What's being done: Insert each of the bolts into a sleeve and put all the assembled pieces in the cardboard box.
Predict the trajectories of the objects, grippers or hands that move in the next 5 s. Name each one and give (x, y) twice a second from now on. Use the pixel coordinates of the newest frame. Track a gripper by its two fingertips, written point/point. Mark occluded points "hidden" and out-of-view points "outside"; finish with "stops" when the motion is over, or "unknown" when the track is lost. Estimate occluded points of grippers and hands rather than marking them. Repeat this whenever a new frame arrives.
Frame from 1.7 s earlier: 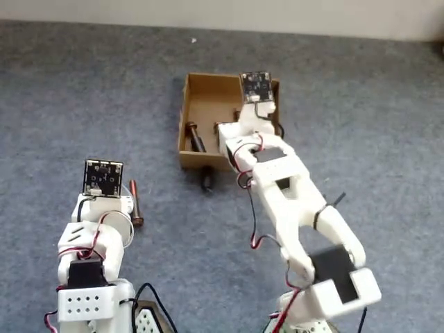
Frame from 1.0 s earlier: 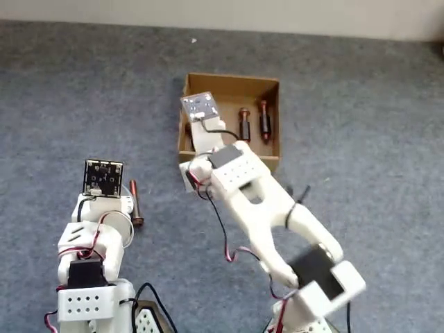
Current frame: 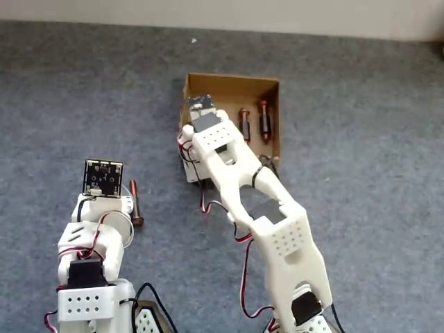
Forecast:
copper bolt: (136, 204) (136, 204) (136, 204) (136, 204) (136, 204) (136, 204) (133, 202) (121, 193) (115, 190) (115, 191) (118, 198)
black sleeve: (207, 180) hidden hidden hidden (243, 179) stops
left gripper: (110, 203)/(115, 203) (108, 204)/(114, 204) (106, 206)/(113, 206) (106, 206)/(117, 207) (112, 203)/(130, 205) (121, 202)/(141, 202) (125, 202)/(139, 200) (116, 197)/(125, 191) (114, 195)/(118, 187) (114, 195)/(116, 186) (113, 199)/(139, 169)
right gripper: (201, 182)/(214, 179) (213, 182)/(225, 180) (225, 183)/(237, 181) (234, 182)/(246, 180) (237, 180)/(250, 178) stops

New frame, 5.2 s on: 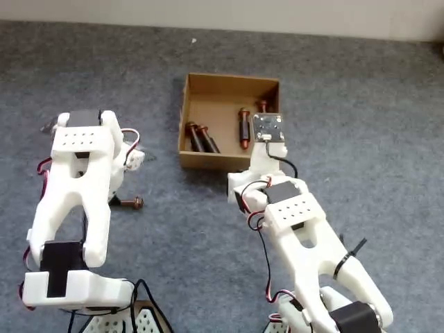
copper bolt: (120, 203) (120, 203) (120, 203) (120, 203) (120, 202) hidden hidden (157, 150) (179, 151) (200, 153) (212, 155)
black sleeve: (243, 179) (243, 179) (243, 179) (243, 179) (243, 179) (247, 169) (250, 166) (229, 176) hidden hidden hidden
left gripper: (112, 202)/(154, 158) (103, 194)/(142, 198) (103, 194)/(121, 211) (110, 196)/(122, 216) (118, 198)/(120, 206) (114, 176)/(121, 182) (137, 160)/(146, 163) (152, 146)/(165, 148) (173, 147)/(187, 151) (195, 148)/(209, 153) (207, 149)/(222, 156)
right gripper: (237, 180)/(250, 178) (237, 180)/(250, 178) (237, 180)/(250, 178) (237, 180)/(250, 178) (237, 180)/(250, 178) (239, 171)/(253, 170) (241, 168)/(257, 167) (219, 180)/(236, 176) (211, 183)/(228, 176) (204, 186)/(220, 177) (199, 187)/(215, 177)

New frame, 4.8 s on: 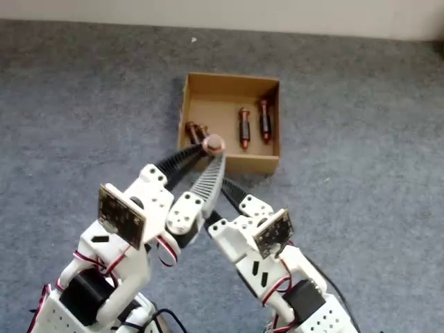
copper bolt: (212, 154) (212, 157) (211, 170) (208, 179) (220, 174) (234, 161) (246, 143) (255, 136) stops
black sleeve: hidden (206, 182) (207, 182) (207, 183) (219, 177) (233, 164) (245, 145) (255, 138) stops
copper bolt with black sleeve: (244, 128) (244, 128) (244, 128) (244, 128) (244, 128) (244, 128) (244, 128) (244, 128) (242, 128) (236, 128) (233, 128)
left gripper: (207, 148)/(223, 155) (207, 151)/(222, 157) (205, 157)/(223, 164) (194, 167)/(220, 185) (158, 186)/(175, 196) (133, 200)/(142, 202) (134, 205)/(141, 206) stops
right gripper: (199, 187)/(215, 178) (199, 186)/(215, 177) (200, 183)/(221, 172) (199, 183)/(220, 171) (211, 176)/(231, 166) (224, 163)/(244, 156) (235, 143)/(254, 139) (246, 133)/(264, 132) (252, 131)/(268, 132) (253, 132)/(264, 132) (261, 160)/(268, 160)

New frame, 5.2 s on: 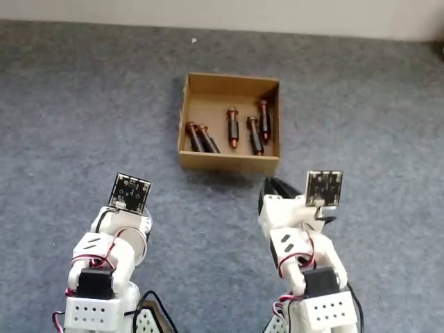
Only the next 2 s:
left gripper: (135, 207)/(140, 208) (135, 207)/(140, 208) (132, 226)/(138, 227) (130, 243)/(135, 245) (130, 243)/(135, 245)
right gripper: (266, 179)/(272, 178) (266, 196)/(271, 196) (267, 223)/(272, 222) (268, 237)/(273, 237) (268, 237)/(273, 237)

